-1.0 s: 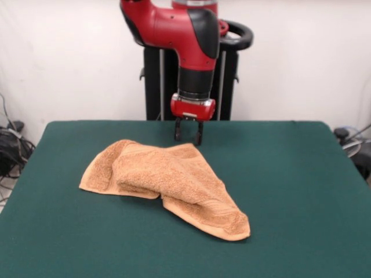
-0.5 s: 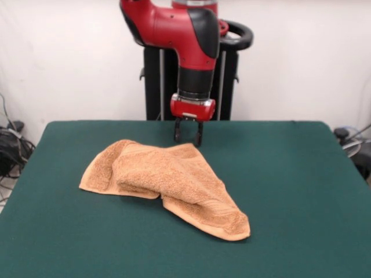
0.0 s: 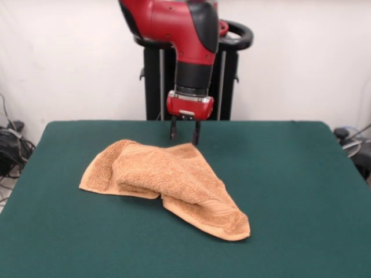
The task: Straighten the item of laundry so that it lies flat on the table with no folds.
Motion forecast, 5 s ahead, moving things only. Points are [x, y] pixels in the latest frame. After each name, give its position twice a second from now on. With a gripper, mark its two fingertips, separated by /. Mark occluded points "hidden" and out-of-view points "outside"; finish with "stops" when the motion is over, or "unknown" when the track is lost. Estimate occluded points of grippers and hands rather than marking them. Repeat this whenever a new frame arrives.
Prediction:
orange towel: [168, 182] [168, 182] [168, 182] [168, 182] [168, 182] [168, 182] [168, 182] [169, 182] [170, 181] [176, 173] [188, 156]
gripper: [195, 142]/[180, 140] [192, 142]/[176, 139] [192, 149]/[177, 146] [193, 154]/[177, 151] [192, 155]/[177, 153] [192, 156]/[177, 153] [189, 155]/[177, 153] [186, 155]/[179, 154] [182, 153]/[182, 153] [195, 133]/[195, 133] [207, 101]/[207, 101]

